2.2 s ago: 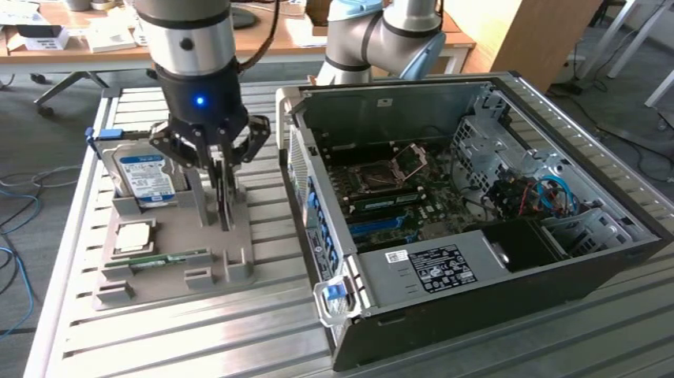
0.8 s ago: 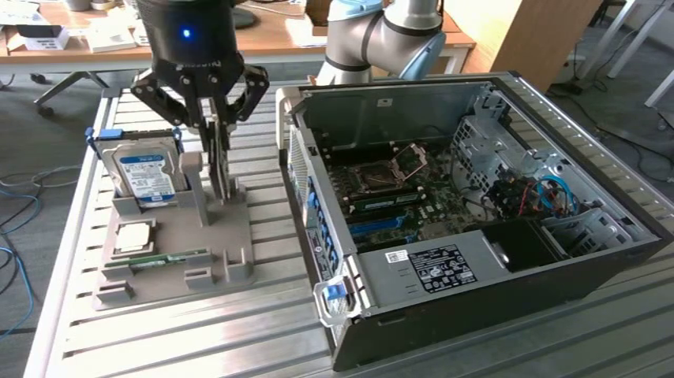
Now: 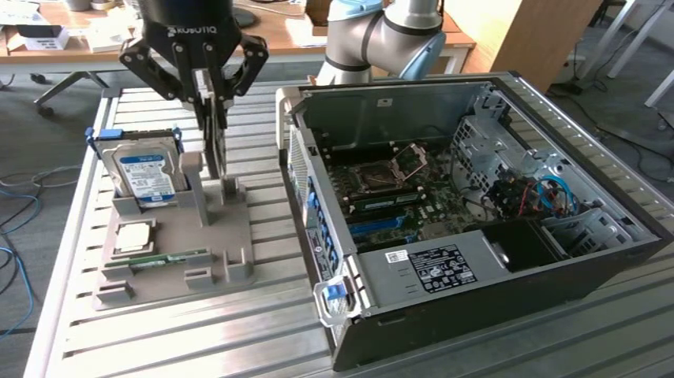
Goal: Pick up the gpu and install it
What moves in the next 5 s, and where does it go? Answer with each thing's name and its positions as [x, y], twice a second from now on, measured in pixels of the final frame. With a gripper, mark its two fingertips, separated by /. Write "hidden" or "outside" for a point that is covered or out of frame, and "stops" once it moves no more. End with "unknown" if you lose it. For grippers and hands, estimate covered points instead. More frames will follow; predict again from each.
graphics card: [214, 133] [212, 122] [211, 117] [211, 114] [213, 114] [228, 112] [247, 111] [265, 109] [283, 108] [301, 107] [320, 105]
gripper: [221, 125]/[205, 126] [219, 116]/[204, 117] [218, 108]/[202, 109] [218, 108]/[202, 109] [220, 107]/[204, 108] [229, 107]/[214, 108] [246, 105]/[231, 106] [266, 104]/[251, 105] [286, 102]/[271, 103] [305, 101]/[291, 102] [323, 99]/[310, 100]

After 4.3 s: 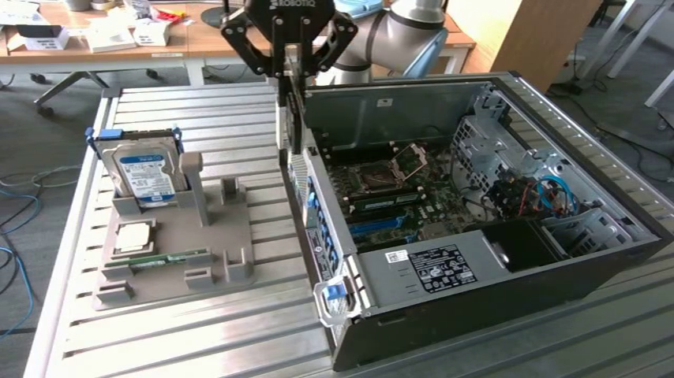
graphics card: [294, 107] [312, 106] [331, 104] [349, 103] [366, 102] [384, 100] [405, 99] [428, 97] [452, 94] [463, 94] [468, 93]
gripper: [297, 101]/[283, 102] [316, 100]/[302, 101] [334, 98]/[321, 99] [352, 97]/[339, 98] [369, 96]/[357, 96] [386, 94]/[374, 95] [402, 93]/[390, 94] [439, 90]/[428, 91] [456, 89]/[446, 90] [468, 88]/[457, 89] [472, 88]/[461, 89]

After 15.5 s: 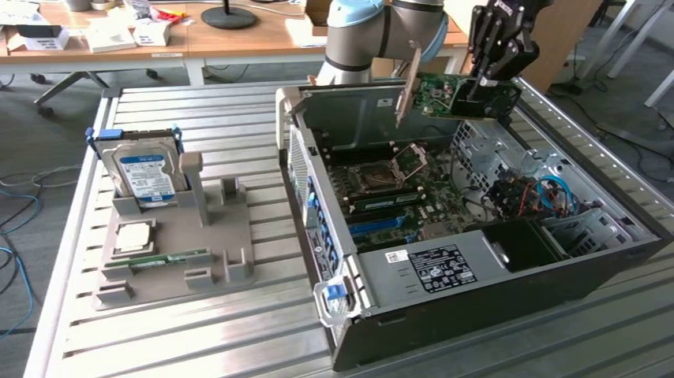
graphics card: [459, 96] [459, 97] [460, 97] [460, 97] [459, 97] [456, 101] [453, 105] [449, 111] [446, 117] [443, 122] [440, 127]
gripper: [471, 90]/[476, 97] [471, 91]/[476, 97] [471, 91]/[477, 98] [470, 91]/[476, 97] [469, 90]/[476, 96] [467, 93]/[473, 100] [463, 99]/[469, 105] [460, 104]/[465, 111] [456, 110]/[462, 117] [453, 115]/[459, 122] [450, 120]/[456, 127]

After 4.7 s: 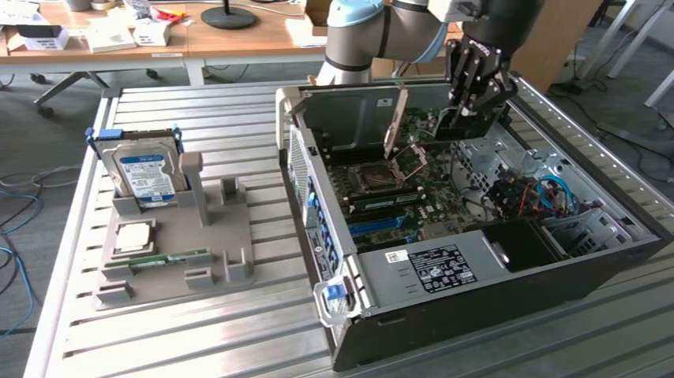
graphics card: [442, 124] [439, 129] [436, 134] [434, 139] [432, 139] [429, 140] [425, 141] [422, 141] [421, 143] stops
gripper: [452, 117]/[457, 124] [449, 122]/[454, 129] [446, 127]/[451, 134] [444, 132]/[449, 139] [443, 134]/[448, 141] [441, 134]/[446, 141] [435, 135]/[440, 142] [433, 135]/[438, 142] [433, 136]/[438, 143] stops

